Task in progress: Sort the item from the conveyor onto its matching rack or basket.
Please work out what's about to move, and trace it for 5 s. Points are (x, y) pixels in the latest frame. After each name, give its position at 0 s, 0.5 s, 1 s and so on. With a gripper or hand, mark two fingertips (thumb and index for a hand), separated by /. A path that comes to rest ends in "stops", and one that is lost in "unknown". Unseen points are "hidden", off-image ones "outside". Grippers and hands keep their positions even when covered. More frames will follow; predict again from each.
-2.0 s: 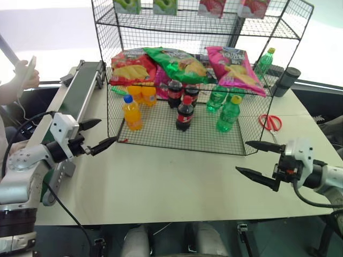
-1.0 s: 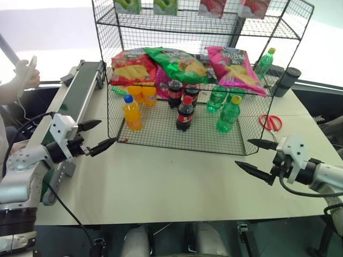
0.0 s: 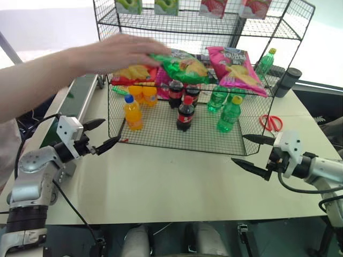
pink chip bag: (234, 70) (234, 70) (212, 80) (32, 69) (79, 49) (92, 58) (86, 71) (79, 87) (71, 100) (65, 115) (58, 130)
left gripper: (106, 119)/(121, 137) (111, 124)/(126, 137) (116, 123)/(130, 137) (115, 128)/(130, 143) (110, 131)/(128, 146) (104, 138)/(121, 154) (99, 134)/(117, 150) (99, 134)/(116, 150) (79, 137)/(100, 155) (33, 176)/(27, 195) (37, 169)/(30, 183)
right gripper: (242, 136)/(230, 158) (238, 138)/(228, 160) (237, 139)/(227, 160) (222, 145)/(220, 169) (192, 149)/(192, 179) (193, 147)/(192, 176) (195, 148)/(193, 176) (195, 146)/(193, 173) (194, 141)/(191, 168) (180, 142)/(179, 171) (180, 142)/(180, 170)
hand on the left: outside (51, 65)/(47, 71) outside outside (14, 65)/(21, 74) outside (17, 56)/(21, 71) (25, 60)/(35, 71) (27, 62)/(38, 72) stops
hand on the right: (161, 64)/(171, 51) (221, 51)/(227, 42) (214, 63)/(227, 55) (9, 18)/(1, 9) (62, 44)/(65, 37) (96, 71)/(99, 55) (101, 79)/(104, 76) (9, 107)/(12, 100) (19, 149)/(25, 147) (24, 142)/(28, 141) (23, 143)/(27, 142)

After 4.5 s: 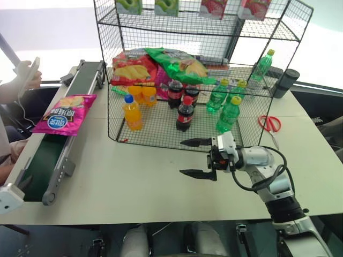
pink chip bag: (65, 115) (58, 130) (51, 146) (47, 149) (54, 135) (89, 136) (121, 151) (147, 161) (169, 159) (190, 155) (211, 152)
left gripper: (33, 176)/(27, 195) (37, 169)/(30, 183) (41, 162)/(34, 171) (43, 156)/(40, 159) (48, 141)/(47, 145) (84, 139)/(83, 143) (121, 153)/(117, 154) (139, 162)/(135, 162) (144, 159)/(141, 161) (137, 154)/(137, 161) (131, 149)/(132, 160)
right gripper: (180, 142)/(179, 171) (180, 142)/(180, 170) (181, 142)/(180, 170) (182, 143)/(181, 170) (185, 143)/(183, 170) (194, 140)/(192, 166) (206, 141)/(204, 165) (200, 158)/(207, 183) (201, 167)/(209, 189) (210, 167)/(214, 181) (220, 167)/(220, 173)
hand on the right: (24, 142)/(28, 141) (23, 143)/(27, 142) (22, 143)/(26, 142) (20, 144)/(24, 144) (14, 144)/(19, 146) outside (21, 143)/(26, 143) (24, 142)/(28, 142) stops

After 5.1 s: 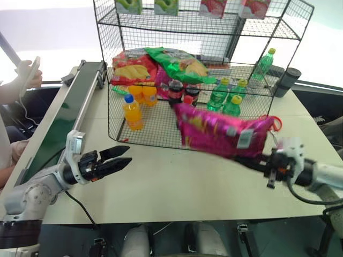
pink chip bag: (222, 132) (230, 108) (237, 83) (243, 64) (239, 63) (232, 69) (230, 69) (231, 64) (232, 66) stops
left gripper: (130, 147)/(132, 158) (137, 139)/(143, 153) (144, 132)/(153, 148) (151, 123)/(162, 142) (153, 112)/(168, 131) (157, 114)/(172, 132) (159, 116)/(175, 135) (159, 116)/(175, 135) (159, 118)/(174, 137) (139, 125)/(153, 143) (117, 130)/(131, 148)
right gripper: (228, 150)/(227, 155) (239, 121)/(240, 124) (251, 93)/(252, 92) (260, 69)/(262, 67) (256, 69)/(258, 66) (243, 86)/(262, 65) (231, 97)/(246, 76) (236, 81)/(245, 77) (239, 85)/(254, 68) (239, 106)/(250, 99) (235, 137)/(225, 161)

